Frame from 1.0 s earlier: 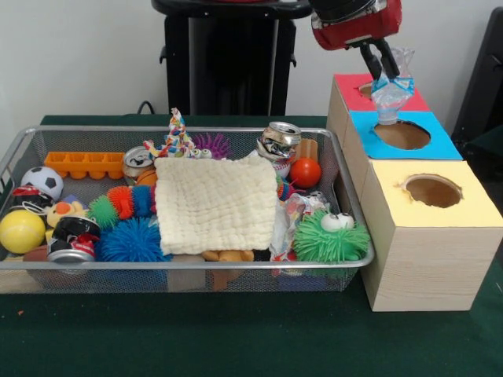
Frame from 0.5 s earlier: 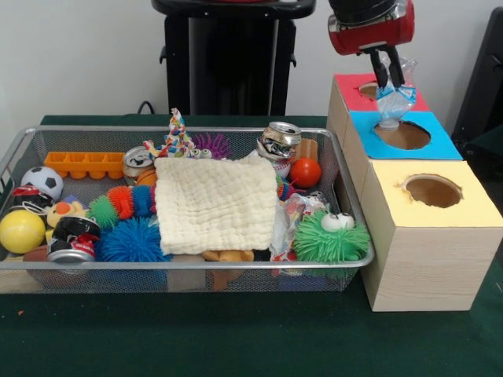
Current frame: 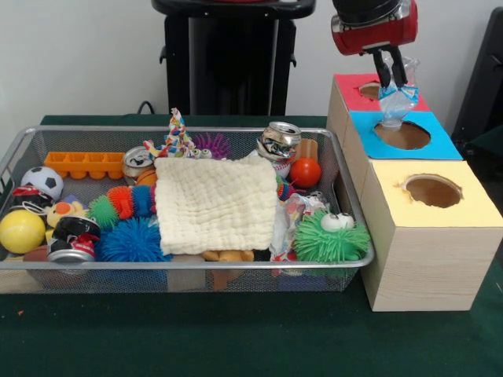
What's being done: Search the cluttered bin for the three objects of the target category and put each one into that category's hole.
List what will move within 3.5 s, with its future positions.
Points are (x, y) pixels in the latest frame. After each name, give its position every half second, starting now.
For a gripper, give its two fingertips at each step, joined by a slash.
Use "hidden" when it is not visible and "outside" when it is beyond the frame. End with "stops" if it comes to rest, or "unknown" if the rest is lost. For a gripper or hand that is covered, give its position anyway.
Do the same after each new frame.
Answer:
crushed clear plastic bottle: (398, 93) (398, 96) (403, 101) (409, 112) hidden hidden hidden hidden
robot gripper: (385, 86)/(402, 86) (385, 90)/(402, 89) (390, 95)/(406, 94) (391, 104)/(413, 101) (388, 106)/(431, 99) (387, 93)/(430, 86) (354, 77)/(399, 76) (317, 60)/(365, 67)

